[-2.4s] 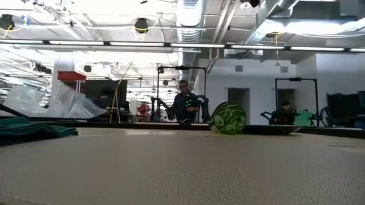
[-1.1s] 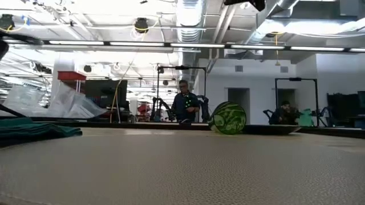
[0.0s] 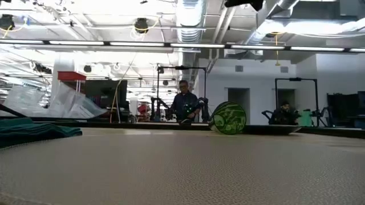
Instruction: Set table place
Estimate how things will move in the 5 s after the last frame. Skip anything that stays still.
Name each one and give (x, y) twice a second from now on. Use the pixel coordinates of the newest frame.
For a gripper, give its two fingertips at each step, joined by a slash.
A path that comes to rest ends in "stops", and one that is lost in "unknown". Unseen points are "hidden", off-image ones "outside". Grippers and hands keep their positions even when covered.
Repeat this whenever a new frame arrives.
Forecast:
gold fork: hidden hidden hidden hidden hidden hidden hidden hidden (39, 92) (35, 106) (37, 119)
left gripper: outside outside outside outside outside outside outside (0, 87)/(0, 83) (13, 94)/(18, 93) (12, 114)/(21, 114) (6, 125)/(16, 124)
right gripper: (225, 6)/(228, 7) (226, 6)/(229, 8) (227, 6)/(229, 8) (227, 6)/(230, 8) (228, 6)/(230, 8) (228, 5)/(231, 7) (230, 9)/(233, 12) (234, 17)/(237, 22) (239, 23)/(242, 30) (242, 26)/(245, 33) (244, 24)/(247, 30)

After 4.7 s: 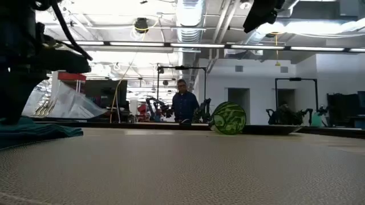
teal cloth napkin: (30, 132) (30, 132) (30, 132) (30, 132) (30, 133) (33, 132) (39, 132) stops
gold fork: (33, 114) (40, 122) (41, 123) (41, 123) (41, 123) (44, 123) (59, 124) stops
left gripper: (6, 124)/(15, 124) (6, 125)/(16, 125) (1, 122)/(22, 120) (0, 124)/(6, 121) (0, 128)/(8, 127) (3, 126)/(14, 125) (24, 125)/(32, 125) (34, 86)/(39, 85) outside outside outside
right gripper: (243, 27)/(246, 33) (245, 22)/(247, 29) (244, 23)/(246, 29) (243, 26)/(246, 30) (242, 27)/(246, 30) (235, 30)/(238, 33) (236, 35)/(239, 38) (237, 33)/(240, 36) (237, 30)/(240, 33) stops

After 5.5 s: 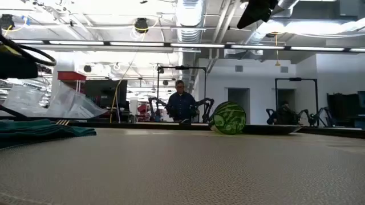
green textured glass: (228, 118) (228, 118) (228, 118) (228, 118) (227, 118) (225, 118) (218, 118) (191, 118) (165, 117) (140, 116) (122, 116)
dark glossy plate: (267, 129) (267, 129) (267, 129) (267, 129) (266, 129) (264, 129) (261, 129) (250, 127) (239, 125) (229, 124) (213, 117)
left gripper: outside (22, 81)/(26, 81) (80, 62)/(83, 61) (116, 53)/(120, 51) (122, 53)/(125, 51) (121, 55)/(124, 53) (120, 57)/(123, 55) (118, 59)/(121, 57) (116, 61)/(119, 59) stops
right gripper: (237, 26)/(240, 29) (237, 32)/(240, 35) (270, 85)/(275, 85) (278, 100)/(286, 101) (279, 109)/(290, 112) (281, 118)/(294, 125) (280, 125)/(296, 133) (274, 122)/(285, 128) (267, 119)/(274, 123) (260, 115)/(265, 118) (244, 104)/(248, 107)

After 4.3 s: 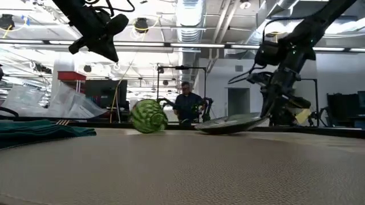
green textured glass: (149, 117) (129, 116) (114, 116) (102, 116) (95, 116) (92, 115) (89, 115) (90, 115) (94, 115) (98, 115) (101, 115)
dark glossy plate: (232, 124) (220, 120) (207, 111) (201, 102) (185, 96) (159, 89) (133, 82) (136, 102) (144, 111) (146, 116) (147, 117)
left gripper: (115, 62)/(118, 60) (115, 62)/(118, 60) (115, 62)/(118, 61) (114, 64)/(117, 62) (112, 65)/(115, 64) (111, 66)/(114, 64) stops
right gripper: (263, 117)/(267, 120) (251, 109)/(256, 113) (241, 94)/(247, 99) (240, 79)/(248, 87) (226, 72)/(236, 81) (205, 69)/(215, 77) (184, 65)/(194, 74) (181, 85)/(193, 91) (186, 91)/(198, 98) (187, 92)/(199, 100) (186, 88)/(203, 100)

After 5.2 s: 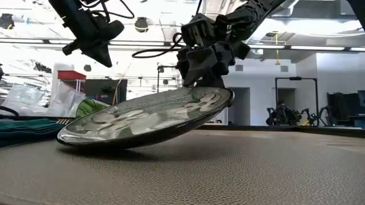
green textured glass: (102, 115) (101, 115) (100, 115) (97, 115) (95, 115) stops
dark glossy plate: (147, 118) (153, 128) (155, 135) stops
left gripper: (109, 67)/(112, 66) (109, 67)/(112, 66) (109, 68)/(112, 67) (113, 67)/(116, 66) (116, 66)/(119, 65) (117, 66)/(120, 64) stops
right gripper: (185, 86)/(205, 100) (198, 94)/(208, 116) (201, 91)/(220, 125) outside outside outside outside outside outside outside outside

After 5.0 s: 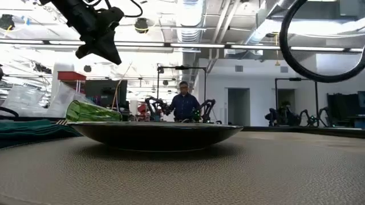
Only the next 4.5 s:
gold knife: hidden hidden (359, 140) (341, 138) (338, 144) (338, 146) (338, 146) (338, 146) (339, 146) (341, 147)

